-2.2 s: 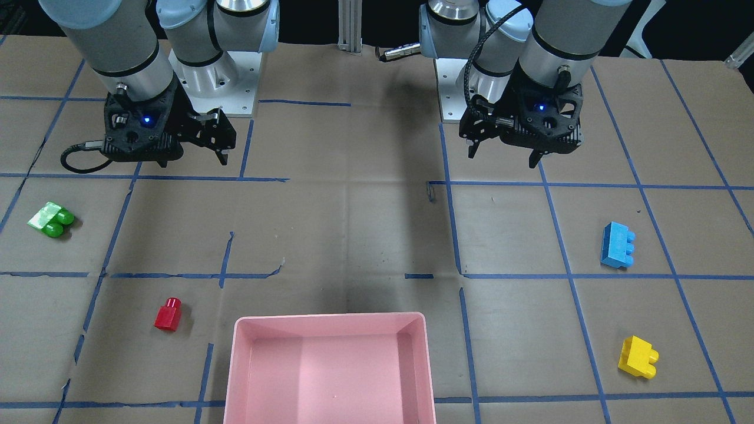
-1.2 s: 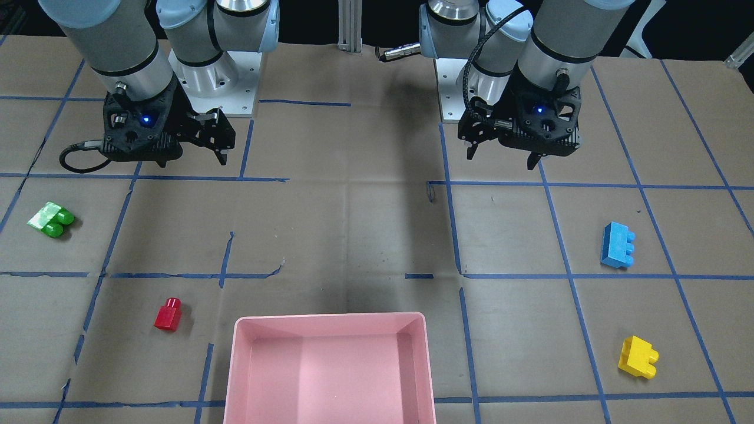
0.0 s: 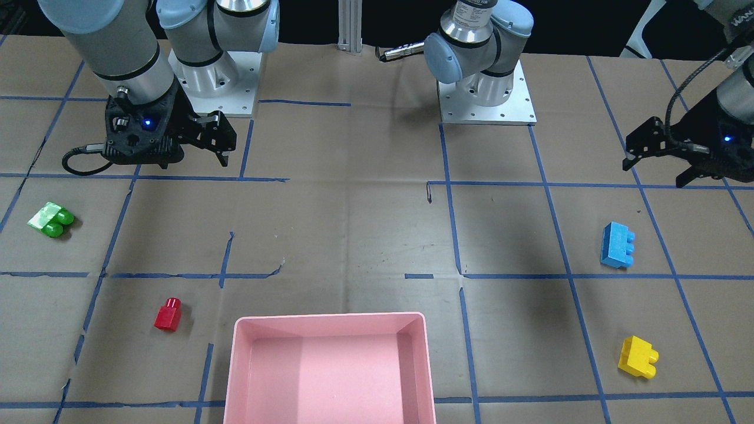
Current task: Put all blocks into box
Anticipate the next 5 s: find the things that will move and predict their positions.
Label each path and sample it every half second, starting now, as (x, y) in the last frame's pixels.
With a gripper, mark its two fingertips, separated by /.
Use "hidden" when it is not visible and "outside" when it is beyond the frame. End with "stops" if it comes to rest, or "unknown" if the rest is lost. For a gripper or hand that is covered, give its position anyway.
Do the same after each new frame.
blue block: (617, 245) (617, 245) (617, 245) (617, 245) (617, 245) (617, 245) (617, 246) (616, 246) (627, 248) (645, 250) (613, 278)
robot's left gripper: (675, 184)/(626, 168) (697, 194)/(653, 172) (688, 227)/(646, 206) (662, 255)/(622, 237) (643, 259)/(605, 242) (636, 261)/(599, 243) (637, 264)/(600, 247) (631, 261)/(599, 246) (624, 258)/(600, 247) (644, 258)/(618, 247) (684, 279)/(651, 265)
robot's right gripper: (225, 164)/(170, 166) (218, 166)/(165, 167) (126, 179)/(70, 176) (43, 195)/outside (49, 210)/outside (55, 216)/(9, 212) (56, 223)/(12, 217) (62, 224)/(20, 218) (65, 225)/(23, 220) (68, 226)/(27, 221) (69, 224)/(34, 219)

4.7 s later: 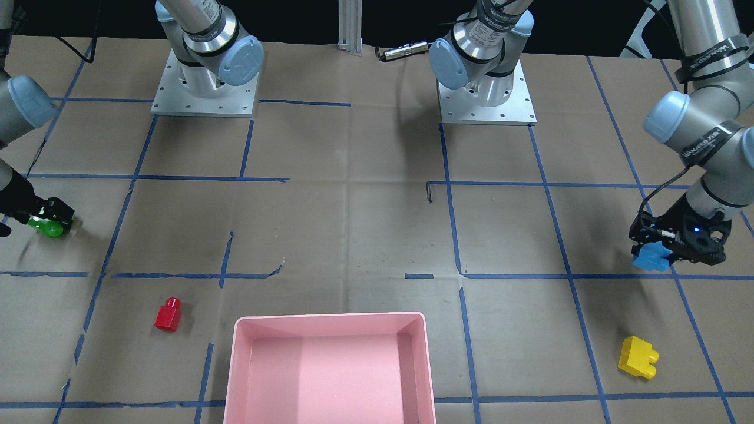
green block: (49, 221) (38, 224) (27, 226) (25, 238) (43, 272) (61, 305) (142, 334) (261, 361) (304, 378) (297, 390) (292, 399)
blue block: (653, 251) (586, 296) (519, 341) (461, 377) (422, 393) (382, 409) (368, 413) stops
robot's left gripper: (661, 263)/(632, 252) (684, 296)/(648, 282) (598, 356)/(558, 347) (456, 394)/(416, 392) (390, 397)/(352, 399) (403, 396)/(345, 400) (536, 393)/(474, 394) (682, 377)/(620, 363) (730, 359)/(675, 333) (704, 364)/(654, 337) (673, 372)/(629, 346)
robot's right gripper: (68, 225)/(29, 220) (68, 223)/(40, 219) (65, 222)/(37, 219) (28, 233)/outside outside (46, 305)/outside (209, 318)/(166, 339) (319, 348)/(282, 369) (335, 371)/(291, 399) (334, 365)/(277, 401) (259, 334)/(193, 360)

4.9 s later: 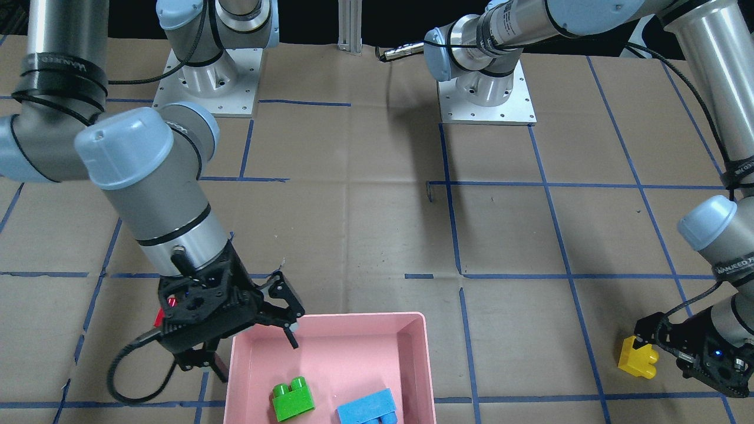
red block: (168, 314) (168, 314) (168, 314) (168, 314) (168, 314) (162, 316) (138, 320) (115, 325) (147, 338) (214, 356) (282, 375)
yellow block: (637, 357) (637, 357) (642, 360) (650, 365) (657, 374) (631, 386) (528, 390) (425, 393) (388, 392) (394, 388) (400, 383)
robot's left gripper: (682, 372)/(636, 345) (660, 368)/(618, 343) (654, 366)/(614, 342) (648, 366)/(620, 349) (683, 380)/(650, 364) (646, 392)/(608, 379) (494, 387)/(456, 383) (412, 385)/(375, 384) (419, 385)/(363, 386) (490, 347)/(428, 345) (537, 244)/(477, 236)
robot's right gripper: (289, 345)/(225, 375) (183, 307)/(118, 320) (184, 301)/(132, 303) (182, 317)/(134, 315) (183, 323)/(137, 321) (180, 320)/(146, 318) (174, 314)/(158, 312) (146, 318)/(126, 317) (106, 338)/(79, 342) (199, 371)/(173, 382) (314, 375)/(293, 389)

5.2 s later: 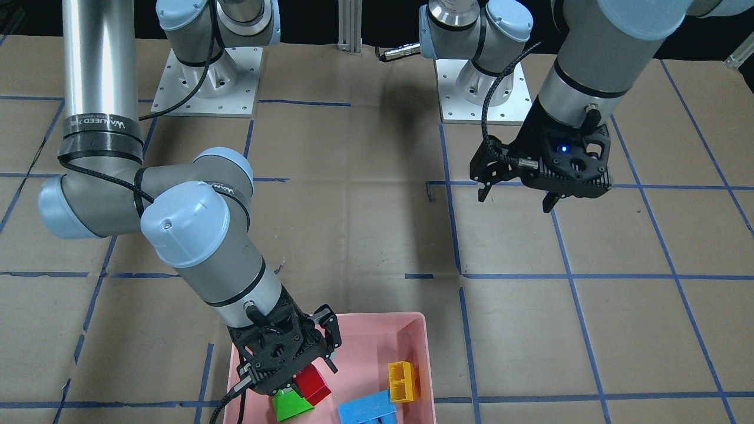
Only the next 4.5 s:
red block: (310, 383) (314, 387) (334, 377) (361, 359) (379, 346) stops
robot's left gripper: (540, 212)/(482, 202) (541, 190)/(485, 179) (542, 190)/(486, 180) (551, 190)/(493, 180) (552, 190)/(494, 180) (548, 186)/(491, 178) stops
robot's right gripper: (329, 371)/(305, 389) (340, 352)/(290, 390) (340, 348)/(289, 385) (304, 308)/(247, 339) (258, 169)/(193, 185) (259, 97)/(203, 104) (253, 108)/(198, 112) (248, 108)/(193, 112) (243, 109)/(187, 112) (242, 111)/(187, 114)

